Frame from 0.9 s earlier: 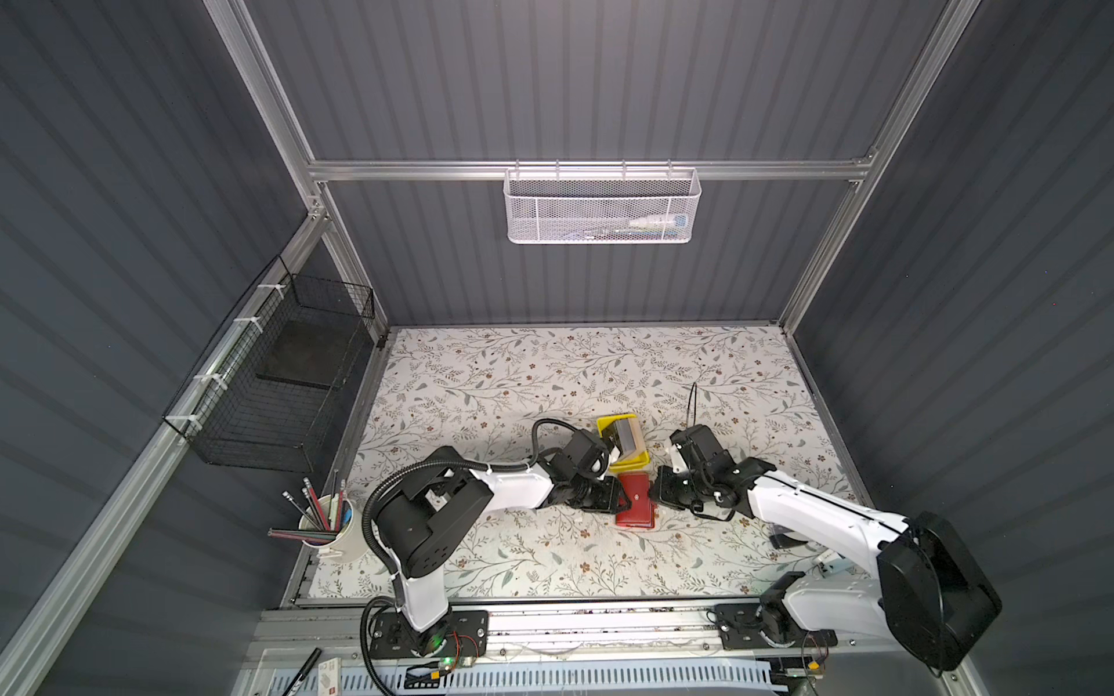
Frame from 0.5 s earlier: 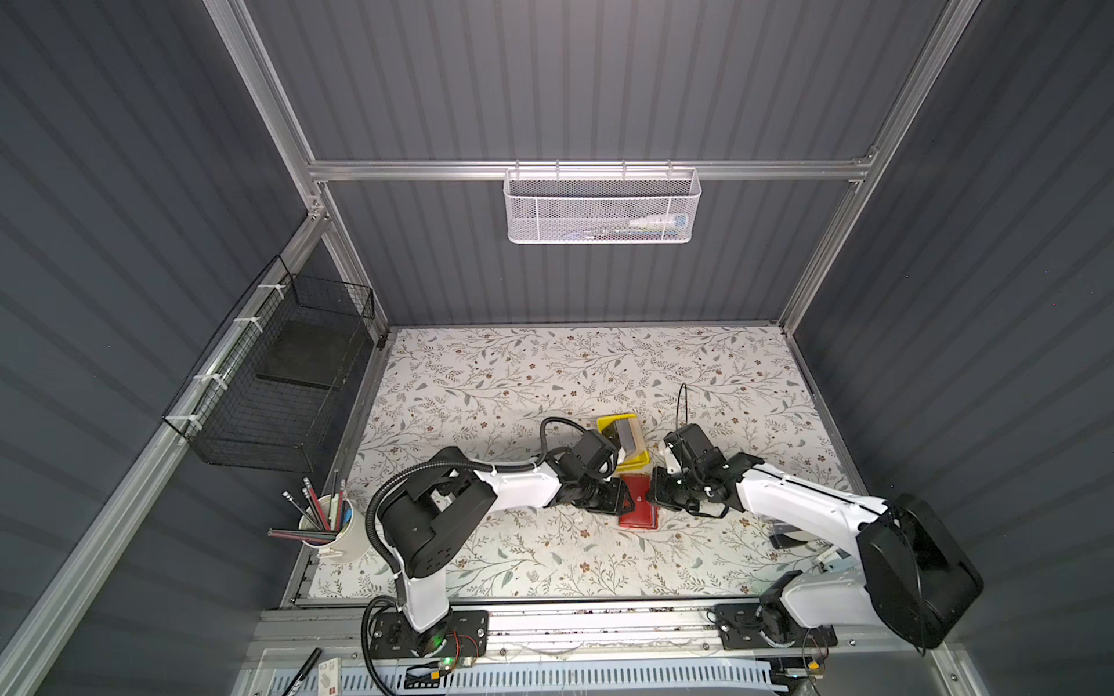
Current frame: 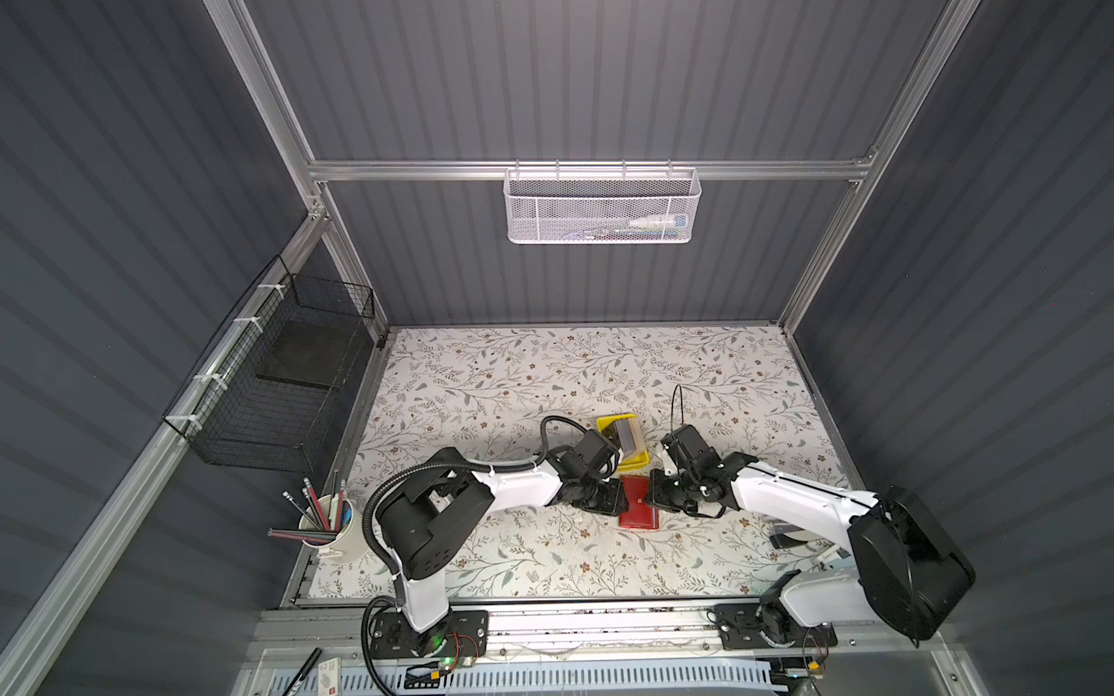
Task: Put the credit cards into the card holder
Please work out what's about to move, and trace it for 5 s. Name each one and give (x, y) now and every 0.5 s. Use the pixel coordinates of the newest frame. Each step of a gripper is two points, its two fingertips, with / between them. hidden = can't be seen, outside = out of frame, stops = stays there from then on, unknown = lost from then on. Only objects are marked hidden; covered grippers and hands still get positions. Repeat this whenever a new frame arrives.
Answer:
robot's left gripper: (615, 505)/(626, 506) (618, 503)/(625, 504) (620, 504)/(626, 505) (621, 504)/(628, 505) (621, 504)/(628, 505) (621, 504)/(628, 505) (621, 504)/(627, 505) (622, 492)/(630, 494) (584, 462)/(602, 463) (517, 444)/(553, 438) (453, 444)/(492, 431)
robot's right gripper: (645, 500)/(646, 500) (646, 499)/(647, 499) (643, 497)/(644, 497) (641, 499)/(642, 499) (639, 498)/(641, 499) (640, 499)/(640, 499) (639, 499)/(640, 499) (636, 487)/(647, 490) (633, 470)/(656, 474) (637, 453)/(672, 457) (666, 435)/(703, 442)

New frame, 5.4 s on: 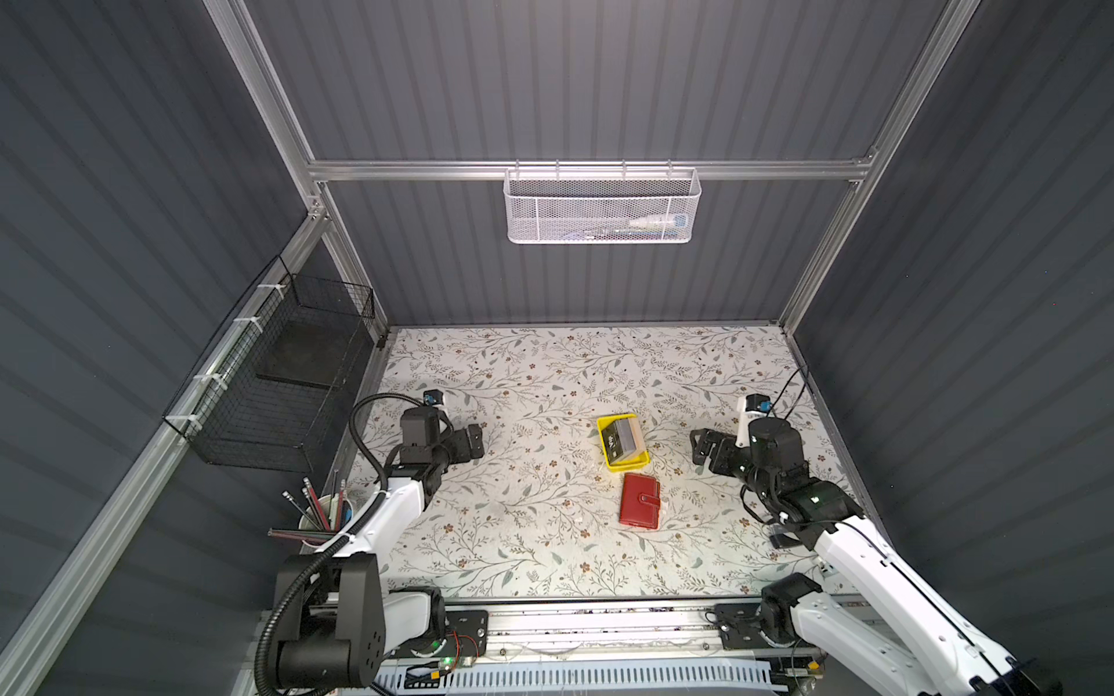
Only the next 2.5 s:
robot's right gripper: (692, 434)/(733, 443) (708, 429)/(752, 437) (733, 420)/(776, 432) (737, 421)/(779, 430) (730, 413)/(772, 419) (730, 412)/(771, 419)

